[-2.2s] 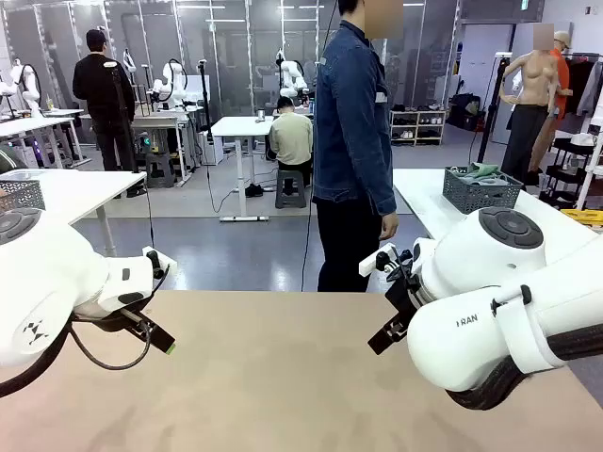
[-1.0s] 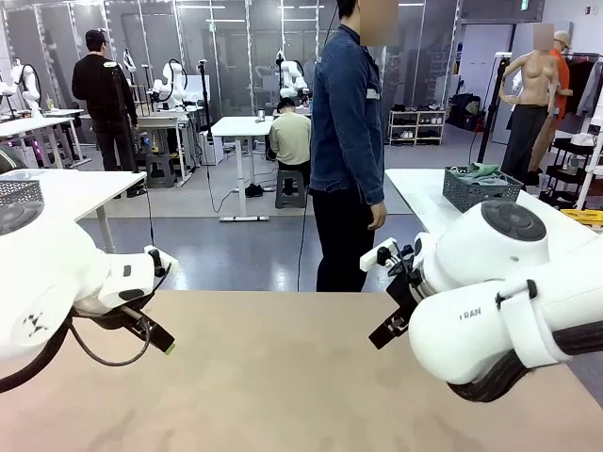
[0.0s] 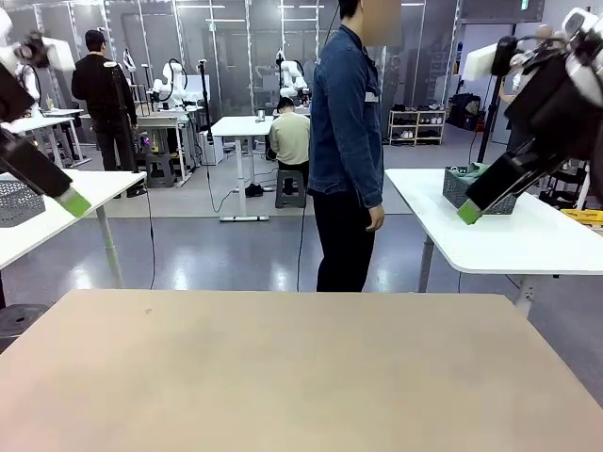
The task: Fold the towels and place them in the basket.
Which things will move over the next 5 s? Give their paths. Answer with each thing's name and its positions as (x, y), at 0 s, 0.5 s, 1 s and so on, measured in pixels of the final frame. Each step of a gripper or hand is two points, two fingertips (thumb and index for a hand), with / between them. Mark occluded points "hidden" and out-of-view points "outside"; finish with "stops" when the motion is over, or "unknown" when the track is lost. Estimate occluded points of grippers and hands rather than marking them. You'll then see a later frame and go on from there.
dark gray perforated basket: (481, 191) (481, 191) (481, 191) (481, 191) (481, 191) (481, 191) (481, 191) (478, 186) (472, 154) (478, 128) (474, 141)
light blue towel: (482, 186) (482, 186) (482, 186) (482, 186) (482, 186) (482, 186) (482, 186) (478, 183) (461, 159) (444, 155) (431, 167)
green towel: (479, 174) (479, 174) (479, 174) (479, 174) (479, 174) (479, 174) (479, 174) (475, 171) (453, 156) (452, 165) (453, 174)
light gray towel: (479, 186) (479, 186) (479, 186) (479, 186) (479, 186) (479, 186) (479, 186) hidden (454, 151) (452, 162) hidden
hand on the left: (377, 226)/(367, 231) (376, 227)/(366, 232) (376, 227)/(366, 232) (376, 228)/(366, 233) (377, 228)/(366, 233) (400, 212)/(394, 219) (454, 182)/(454, 194) (493, 168)/(494, 184) (484, 144)/(481, 159) (480, 121)/(482, 132) (477, 133)/(482, 143)
hand on the right: outside outside outside outside outside outside (418, 162)/(423, 169) outside outside (450, 113)/(456, 111) (448, 127)/(455, 125)
robot's left gripper: (84, 214)/(54, 193) (70, 194)/(38, 174) stops
robot's right gripper: (508, 195)/(464, 217) (525, 187)/(480, 209) stops

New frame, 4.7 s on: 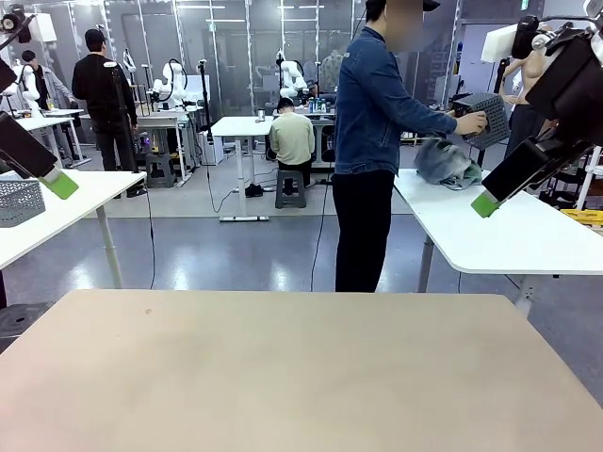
dark gray perforated basket: (481, 121) (469, 154) (474, 190) (512, 217) (547, 223) (557, 225) stops
light blue towel: (437, 160) (427, 172) (421, 179) hidden (421, 179) (421, 179) (420, 179) (413, 178) (416, 147) (425, 140) (411, 177)
green towel: (457, 175) (451, 173) (449, 171) (450, 170) (448, 169) (448, 169) (447, 169) (444, 168) (441, 167) stops
hand on the left: (481, 114)/(486, 122) (474, 145)/(480, 156) (477, 174)/(485, 188) (442, 211)/(446, 224) (362, 241)/(356, 250) (366, 241)/(359, 249) (411, 240)/(398, 248) (411, 237)/(397, 246) (433, 206)/(422, 218) (443, 167)/(440, 178) (423, 159)/(426, 169)
hand on the right: (450, 113)/(456, 111) (446, 136)/(454, 134) (444, 150)/(452, 148) outside (514, 196)/(524, 196) (480, 175)/(490, 174) (435, 168)/(443, 166) (420, 168)/(427, 165) outside (417, 141)/(426, 138) outside

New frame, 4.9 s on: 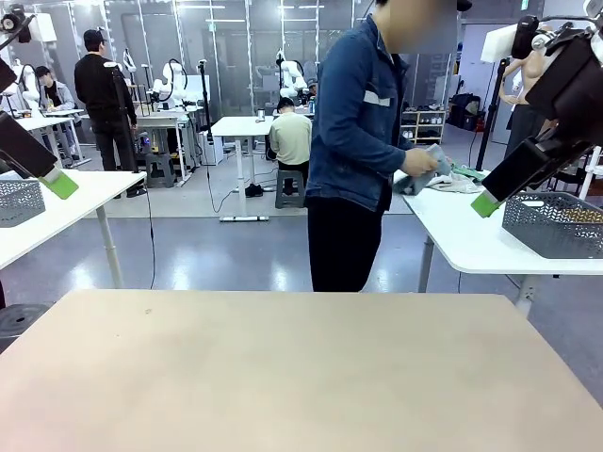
light blue towel: (421, 170) (369, 203) (321, 218) (273, 234) (258, 326) (256, 365) (261, 369) stops
hand on the left: (433, 159)/(437, 168) (383, 159)/(381, 177) (296, 175)/(298, 191) (209, 191)/(215, 204) (188, 245)/(185, 261) (185, 270)/(178, 286) (195, 277)/(186, 291) (227, 274)/(217, 287) (291, 258)/(281, 269) (355, 242)/(345, 251) (399, 221)/(390, 229)
hand on the right: outside (386, 158)/(390, 165) (354, 177)/(354, 186) (322, 195)/(318, 206) (340, 251)/(341, 265) (353, 273)/(363, 288) (363, 273)/(383, 285) (374, 258)/(397, 266) (386, 219)/(403, 223) (399, 180)/(409, 179) (409, 154)/(416, 151)
robot's left gripper: (70, 195)/(38, 174) (70, 195)/(38, 174) (70, 195)/(38, 174) (70, 195)/(38, 174) (69, 192)/(37, 172) outside outside outside stops
robot's right gripper: (525, 186)/(480, 209) (525, 186)/(480, 209) (525, 186)/(480, 209) (525, 186)/(480, 209) (528, 184)/(481, 206) outside/(567, 150) outside outside outside stops

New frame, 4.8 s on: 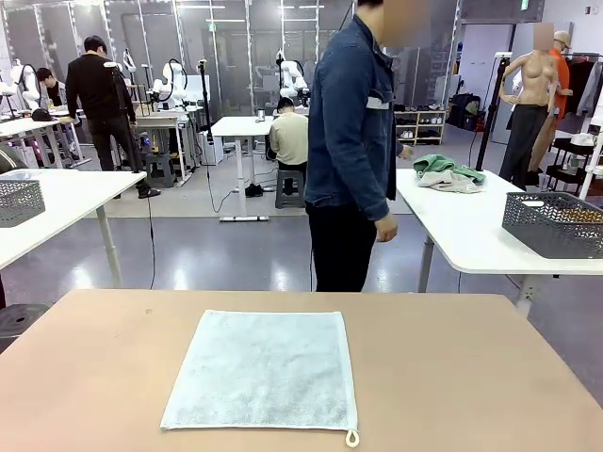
green towel: (439, 167) (432, 169) (425, 171) (418, 173) hidden hidden hidden hidden hidden (450, 205) (450, 203)
hand on the left: (394, 233)/(383, 240) (407, 202)/(400, 211) (420, 172)/(417, 182) (433, 142)/(434, 153) (422, 129)/(425, 136) outside outside outside outside (454, 190)/(451, 201) (474, 191)/(471, 203)
hand on the right: (406, 156)/(413, 153) (412, 150)/(421, 146) (419, 144)/(428, 139) (425, 137)/(436, 132) outside (415, 138)/(425, 142) outside outside outside outside outside
robot's left gripper: outside outside outside outside/(4, 217) (113, 322)/(117, 272) (119, 338)/(123, 290) (122, 353)/(133, 303) (135, 399)/(159, 350) (159, 424)/(176, 378) (160, 424)/(176, 378) (158, 433)/(175, 388)
robot's right gripper: outside outside outside (537, 254)/(513, 287) (438, 303)/(433, 357) (433, 318)/(430, 369) (425, 321)/(423, 373) (375, 361)/(383, 416) (351, 386)/(361, 436) (351, 388)/(361, 437) (353, 396)/(362, 443)

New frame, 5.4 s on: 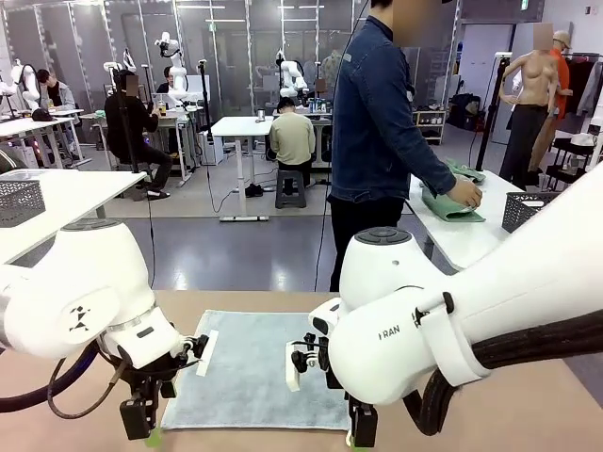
light blue towel: (265, 371) (265, 371) (265, 371) (265, 371) (266, 371) (266, 371) (270, 368) (273, 369) (276, 368) (279, 366) (281, 364)
green towel: (451, 204) (452, 205) (453, 206) (447, 200) (441, 185) (442, 190) (443, 198) (445, 202) hidden hidden hidden
hand on the left: (480, 195)/(476, 206) (481, 199)/(485, 209) (451, 202)/(446, 214) (435, 207)/(429, 218) (439, 205)/(432, 216) (430, 211)/(424, 220) (424, 213)/(420, 223) outside outside outside (462, 189)/(464, 199)
hand on the right: outside outside (429, 185)/(437, 186) (421, 182)/(433, 182) (425, 157)/(437, 155) (432, 170)/(451, 169) (438, 184)/(456, 184) (447, 192)/(461, 198) outside outside outside
robot's left gripper: (157, 444)/(173, 400) (166, 446)/(179, 402) (166, 450)/(179, 408) (172, 437)/(175, 424) (174, 433)/(177, 423) (175, 429)/(176, 423) (180, 409)/(182, 403) (187, 391)/(189, 385) (189, 376)/(191, 370) (191, 350)/(192, 344) (216, 331)/(217, 327)
robot's right gripper: (350, 402)/(356, 449) (347, 403)/(352, 448) (349, 404)/(352, 446) (347, 412)/(348, 438) (346, 413)/(347, 428) (347, 420)/(347, 425) (348, 412)/(348, 415) (352, 389)/(353, 395) (361, 381)/(362, 387) (359, 342)/(360, 347) (353, 335)/(353, 339)

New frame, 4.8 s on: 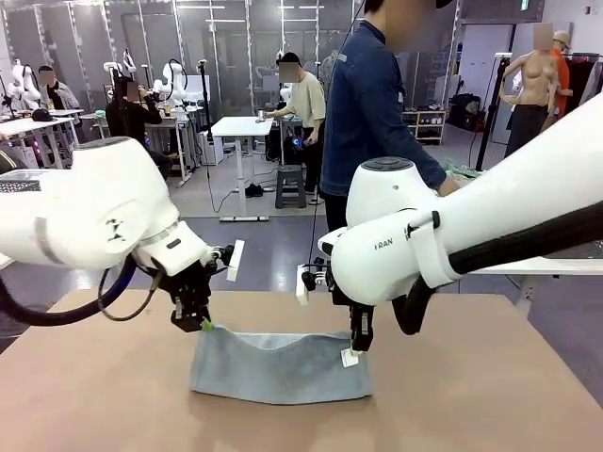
light blue towel: (281, 365) (281, 361) (282, 359) stops
hand on the left: (462, 189)/(464, 199) outside outside outside outside (489, 238)/(494, 249) (473, 241)/(473, 252) outside outside (411, 266)/(397, 273) (404, 270)/(389, 276)
robot's left gripper: (209, 331)/(210, 327) (222, 330)/(222, 326) (223, 328)/(224, 324) (225, 328)/(225, 324) (217, 331)/(217, 328) (214, 330)/(214, 326) (213, 330)/(212, 326) (219, 333)/(216, 309) (218, 327)/(216, 302) (218, 328)/(216, 302) (223, 321)/(216, 296)
robot's right gripper: (354, 341)/(355, 345) (349, 329)/(349, 333) (347, 331)/(347, 334) (344, 330)/(344, 333) (346, 327)/(346, 330) (347, 327)/(347, 330) (349, 327)/(348, 332) (349, 314)/(347, 337) (349, 308)/(347, 333) (349, 308)/(347, 333) (350, 306)/(343, 329)

